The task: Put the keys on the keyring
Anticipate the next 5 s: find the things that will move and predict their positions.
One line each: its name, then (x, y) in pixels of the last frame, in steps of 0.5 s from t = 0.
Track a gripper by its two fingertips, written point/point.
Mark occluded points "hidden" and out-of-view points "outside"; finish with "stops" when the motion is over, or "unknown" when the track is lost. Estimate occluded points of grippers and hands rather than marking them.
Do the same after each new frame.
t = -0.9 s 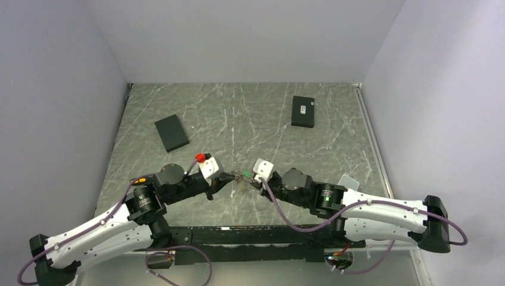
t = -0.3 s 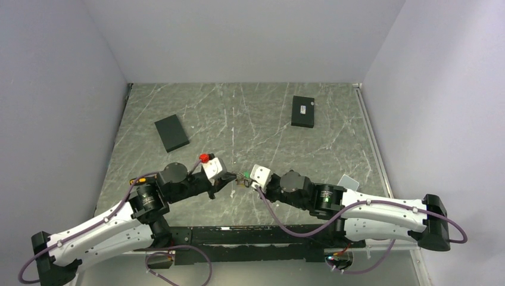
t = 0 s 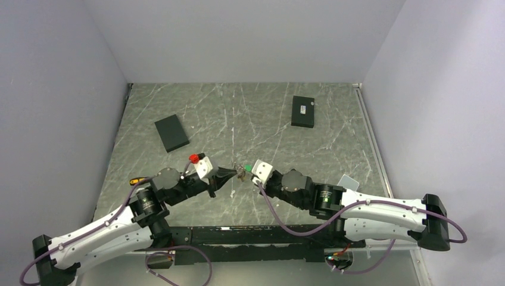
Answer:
large metal keyring: (241, 170) (239, 166) (239, 167) (238, 168) (241, 160) (247, 147) (255, 135) (248, 134) (227, 149) (249, 159) (264, 154)
key with green tag: (248, 168) (247, 165) (247, 167) hidden hidden (249, 148) (256, 135) (244, 132) (220, 145) (238, 156) (258, 156)
key with yellow tag: (241, 176) (240, 173) (240, 174) (241, 181) (235, 174) (243, 166) (248, 153) hidden hidden hidden hidden
robot's left gripper: (237, 172)/(237, 172) (236, 172)/(236, 172) (237, 174)/(237, 174) (241, 172)/(241, 172) (232, 166)/(239, 184) (228, 164)/(238, 189) (198, 145)/(218, 164) (175, 154)/(198, 168) (160, 156)/(185, 166) stops
robot's right gripper: (252, 176)/(253, 174) (249, 172)/(250, 171) (249, 173)/(250, 171) (247, 174)/(248, 173) (250, 164)/(250, 163) (252, 151)/(252, 150) (258, 141)/(259, 140) (253, 136)/(254, 135) (224, 151)/(225, 150) (248, 162)/(248, 161) (263, 167)/(267, 156)

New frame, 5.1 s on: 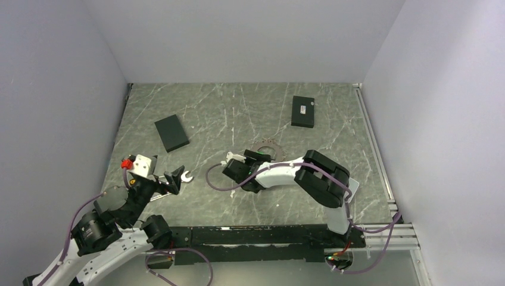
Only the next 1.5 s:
robot's right gripper: (263, 168)/(268, 156) (261, 182)/(271, 165) (248, 167)/(263, 151) (263, 145)/(288, 134)

